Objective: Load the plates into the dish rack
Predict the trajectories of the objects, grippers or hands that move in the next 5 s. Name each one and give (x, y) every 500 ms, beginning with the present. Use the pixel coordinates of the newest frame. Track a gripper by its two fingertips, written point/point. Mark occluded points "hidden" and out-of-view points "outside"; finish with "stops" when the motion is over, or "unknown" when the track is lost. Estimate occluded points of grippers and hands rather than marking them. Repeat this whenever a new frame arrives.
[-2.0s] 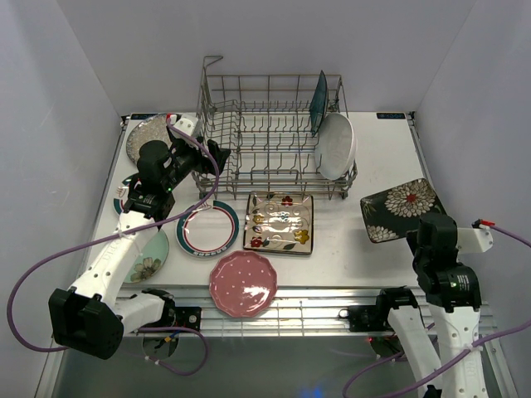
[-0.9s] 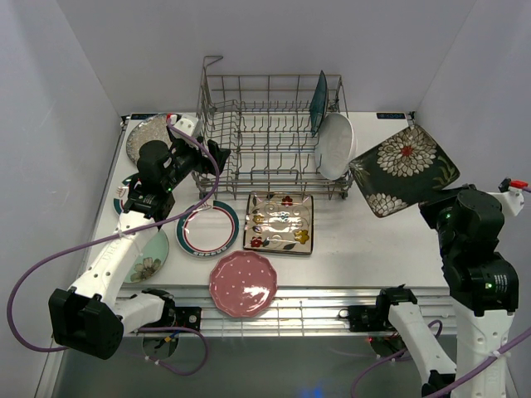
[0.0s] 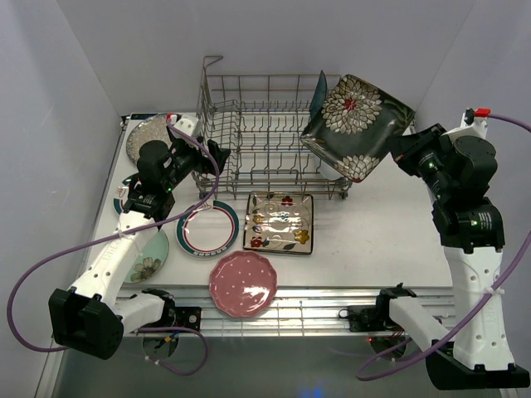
black square plate with white flowers: (358, 128) (353, 122) (327, 117) (318, 102) (311, 90) (306, 88) (303, 87) (310, 88) (309, 97) (307, 103) (310, 104)
robot's right gripper: (390, 138)/(391, 138) (383, 129)/(384, 129) (356, 116)/(357, 116) (345, 93)/(346, 94) (331, 74)/(332, 74) (318, 67)/(319, 67) (312, 69)/(313, 68) (324, 67)/(325, 67) (317, 80)/(318, 79) (314, 84)/(315, 84) (318, 85)/(319, 85)

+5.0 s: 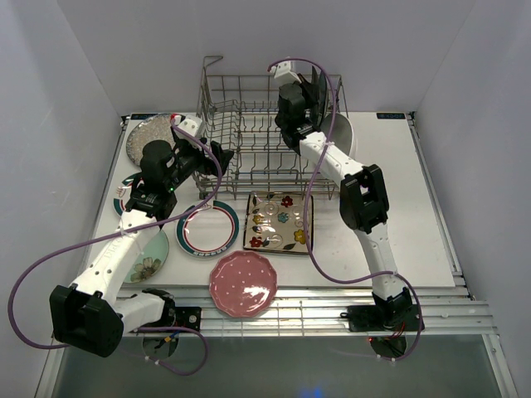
robot's right gripper: (318, 85)/(319, 85) (317, 85)/(318, 85) (319, 86)/(319, 86) (317, 87)/(320, 86) (315, 87)/(328, 83) (317, 87)/(327, 84) (315, 81)/(326, 79) (313, 75)/(333, 71) (315, 51)/(335, 49) (311, 93)/(324, 92) (303, 110)/(315, 109)

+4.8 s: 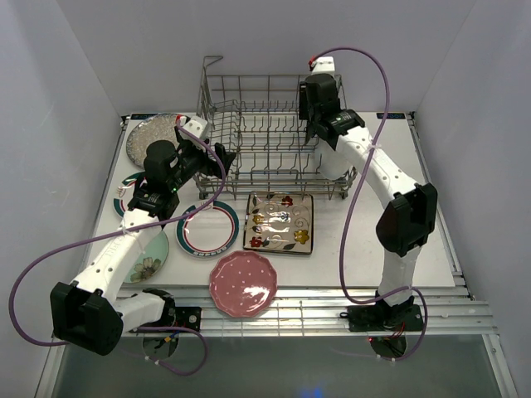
robot's right gripper: (306, 106)/(321, 106) (302, 117)/(313, 116) (306, 118)/(314, 118) (313, 113)/(315, 113) (319, 101)/(322, 101) (316, 101)/(330, 101) (311, 94)/(331, 93) (304, 136)/(332, 134) (310, 166)/(336, 166) (314, 188)/(339, 189) (304, 218)/(325, 215)

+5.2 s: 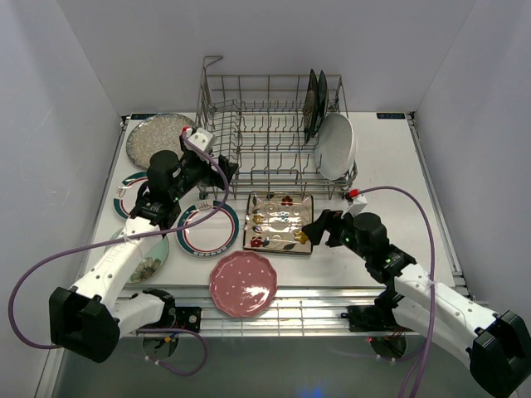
robot's left gripper: (214, 149)/(238, 164) (218, 153)/(241, 170) (225, 156)/(247, 174) stops
robot's right gripper: (303, 226)/(323, 225) (307, 228)/(327, 230) (306, 231)/(325, 234) (305, 228)/(323, 233) (299, 228)/(315, 233) (292, 229)/(304, 233) (301, 235)/(304, 236) (300, 234)/(309, 237) (295, 228)/(307, 232) (293, 228)/(302, 231) (295, 232)/(298, 233)

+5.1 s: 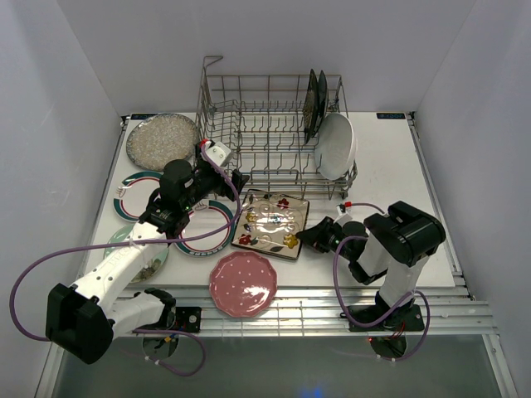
cream square plate with colorful flowers: (271, 225) (274, 227) (279, 226) (287, 228) (292, 230) (294, 231) (297, 232) (299, 233) (301, 231) (304, 228) (305, 228)
robot's left gripper: (226, 157)/(249, 176) (226, 157)/(249, 176) (226, 157)/(249, 176) (226, 157)/(249, 176) (227, 157)/(249, 176) (227, 158)/(250, 176) (234, 161)/(255, 181) (272, 201)/(281, 231) (288, 234)/(289, 265) (295, 240)/(294, 271) (298, 241)/(298, 269)
robot's right gripper: (296, 233)/(298, 233) (301, 235)/(302, 235) (307, 230)/(308, 231) (319, 233)/(319, 233) (321, 238)/(321, 238) (323, 239)/(323, 239) (324, 238)/(325, 239) (327, 238)/(328, 238) stops

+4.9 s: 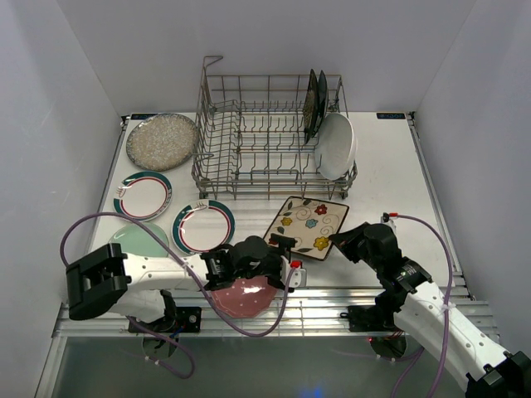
cream square plate with colorful flowers: (305, 227) (304, 229) (302, 230) (301, 230) (300, 230) (300, 229) (298, 229) (297, 231) (296, 234) (299, 239) (301, 240)
robot's left gripper: (297, 243)/(296, 271) (297, 241)/(297, 266) (302, 244)/(302, 261) (304, 252)/(304, 260) (304, 253)/(304, 256) (302, 253)/(302, 255) (301, 253)/(301, 255) (300, 253)/(300, 255) (304, 255)/(304, 258) (311, 254)/(311, 257) (314, 244)/(314, 247)
robot's right gripper: (330, 236)/(331, 237) (328, 238)/(328, 238) (326, 238)/(326, 239) (325, 238)/(325, 239) (325, 238)/(326, 238) (323, 231)/(325, 237) (320, 222)/(327, 236) (322, 220)/(329, 235) (331, 216)/(339, 229) (338, 215)/(346, 227) (341, 216)/(349, 229)

